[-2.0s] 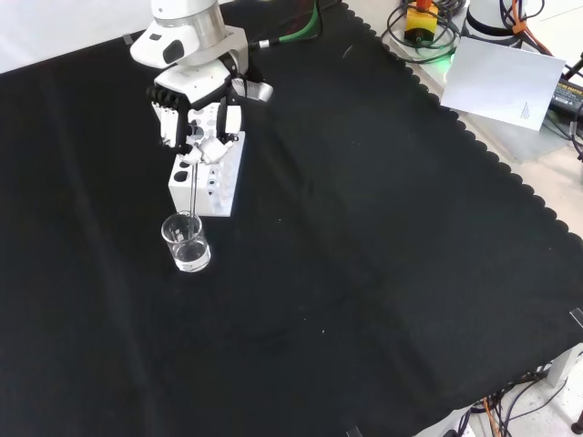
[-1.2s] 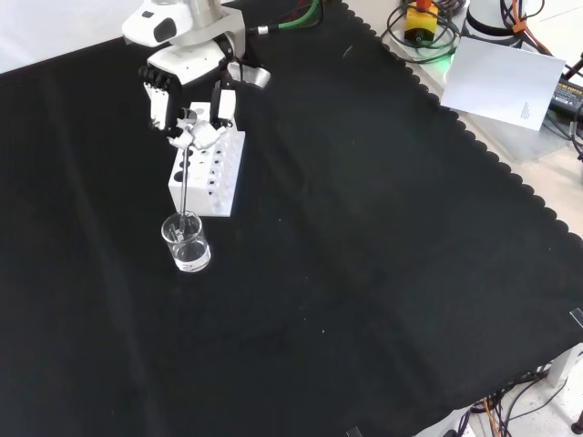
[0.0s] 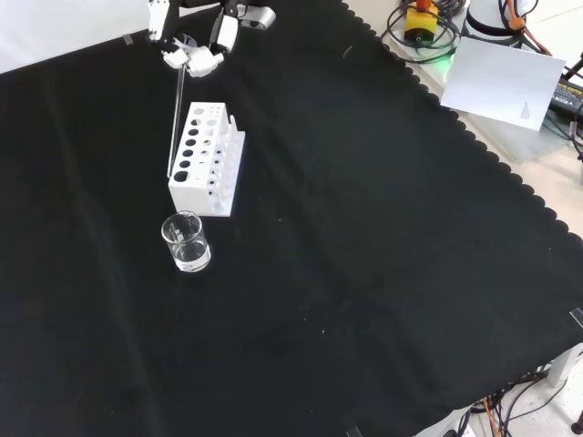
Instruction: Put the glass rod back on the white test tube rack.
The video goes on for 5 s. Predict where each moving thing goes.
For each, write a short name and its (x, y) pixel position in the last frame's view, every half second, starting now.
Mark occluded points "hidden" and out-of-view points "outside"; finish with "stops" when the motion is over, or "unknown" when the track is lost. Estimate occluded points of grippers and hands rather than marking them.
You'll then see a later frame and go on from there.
glass rod: (177, 110) (174, 100) (180, 87) (186, 74) (196, 75) (206, 80) (211, 84) (212, 90) (211, 98) (211, 105) (206, 112)
robot's hand: (185, 67) (183, 55) (186, 44) (195, 28) (204, 18) (216, 36) (220, 39) (219, 49) (216, 56) (214, 58) (211, 70)

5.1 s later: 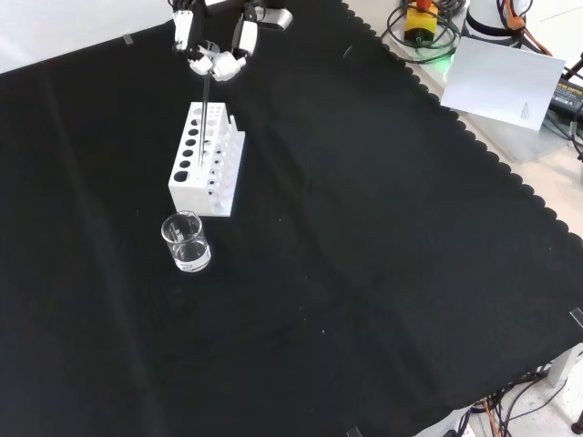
glass rod: (204, 114) (204, 117) (202, 116) (196, 112) (194, 108) (200, 111) (202, 115) (204, 119) (202, 124) (202, 134) (201, 144)
robot's hand: (210, 73) (208, 79) (206, 78) (204, 76) (200, 72) (205, 74) (208, 77) (210, 82) (207, 86) (207, 101) (204, 111)

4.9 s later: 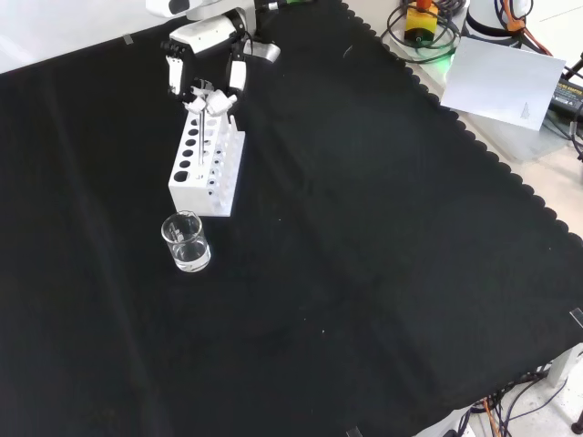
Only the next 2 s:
robot's hand: (205, 110) (200, 116) (195, 120) (192, 116) (188, 111)

